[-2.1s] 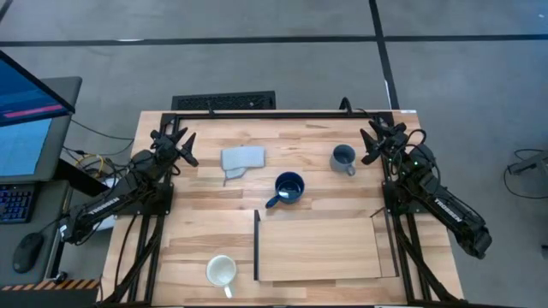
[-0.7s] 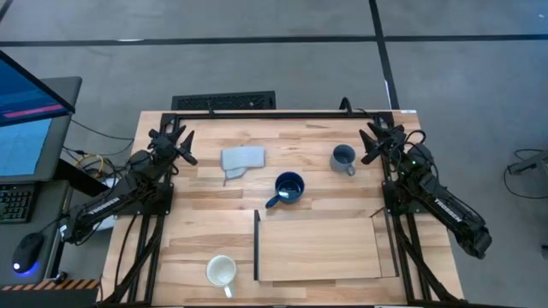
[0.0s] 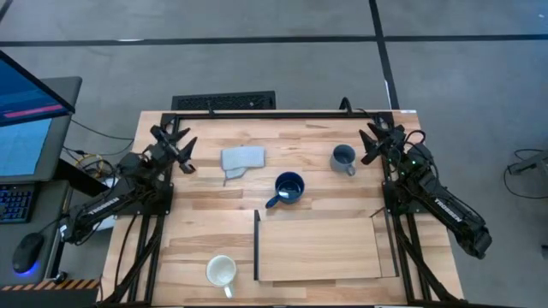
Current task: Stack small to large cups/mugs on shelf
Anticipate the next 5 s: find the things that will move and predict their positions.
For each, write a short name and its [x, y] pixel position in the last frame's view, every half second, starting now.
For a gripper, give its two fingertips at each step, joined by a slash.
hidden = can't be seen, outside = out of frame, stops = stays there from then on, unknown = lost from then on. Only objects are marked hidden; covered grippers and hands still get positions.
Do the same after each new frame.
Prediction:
small gray mug: [342, 159] [342, 159] [342, 159] [342, 159] [342, 159] [342, 159] [342, 159] [342, 160] [340, 159] [338, 163] [340, 187]
robot's left gripper: [189, 128]/[195, 135] [186, 118]/[192, 124] [201, 125]/[207, 131] stops
robot's right gripper: [360, 130]/[368, 123] [364, 127]/[372, 119] [359, 135]/[367, 127] [349, 144]/[355, 138] [344, 167]/[352, 161] [348, 174]/[357, 168] [345, 174]/[355, 167] [346, 172]/[350, 169] [348, 171]/[350, 170] [346, 171]/[349, 169] [349, 200]/[352, 199]

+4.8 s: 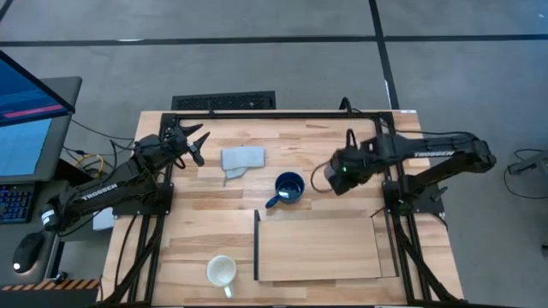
small gray mug: [337, 173] [345, 209] [349, 231] [352, 240] stops
robot's right gripper: [346, 185]/[349, 183] [357, 223]/[361, 222] [355, 246]/[358, 245] [356, 260]/[360, 259] [353, 262]/[360, 262] [350, 261]/[361, 260] [354, 255]/[366, 254] [340, 215]/[351, 213] [304, 178]/[312, 172] [306, 169]/[314, 163] [296, 177]/[303, 171]

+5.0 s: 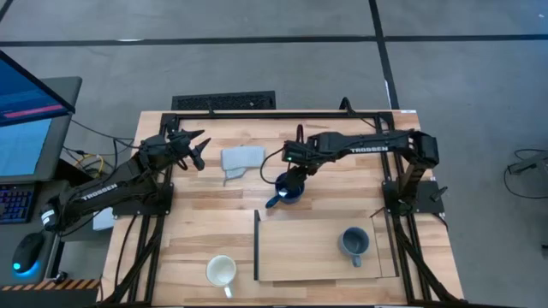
dark blue mug: [289, 188] [289, 188] [289, 188] [290, 189] [292, 191] [293, 190] [300, 202] [309, 234] [315, 244] stops
robot's right gripper: [296, 177]/[303, 171] [294, 179]/[301, 173] [295, 180]/[301, 174] [297, 185]/[302, 181] [298, 184]/[299, 183] [299, 177]/[299, 176] [302, 189]/[303, 187] [313, 219]/[313, 218] [320, 230]/[320, 229] [321, 231]/[322, 227] [320, 229]/[322, 223]

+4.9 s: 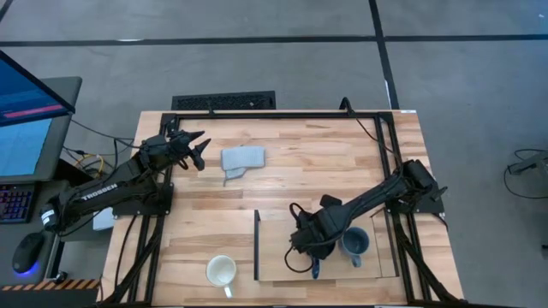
robot's left gripper: [205, 132]/[210, 138] [205, 132]/[210, 138] [205, 132]/[210, 138] [205, 132]/[210, 138] [205, 132]/[210, 138] [205, 132]/[210, 138] [205, 132]/[210, 138] [211, 141]/[215, 148] [211, 141]/[215, 148] [212, 142]/[215, 149] [214, 148]/[217, 154]
robot's right gripper: [321, 229]/[322, 224] [321, 228]/[323, 223] [319, 227]/[321, 221] [319, 227]/[321, 222] [320, 226]/[322, 221] [319, 221]/[321, 216] [305, 208]/[307, 203] [305, 168]/[307, 163] [318, 150]/[321, 144] [326, 157]/[329, 152] [324, 160]/[326, 155]

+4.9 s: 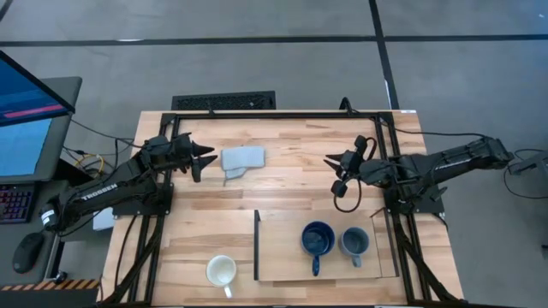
robot's left gripper: [215, 149]/[217, 155] [214, 147]/[217, 153] [216, 148]/[219, 159] [219, 158]/[219, 174] [221, 178]/[217, 196] [224, 212]/[221, 230] [217, 236]/[218, 254] [220, 244]/[222, 262] stops

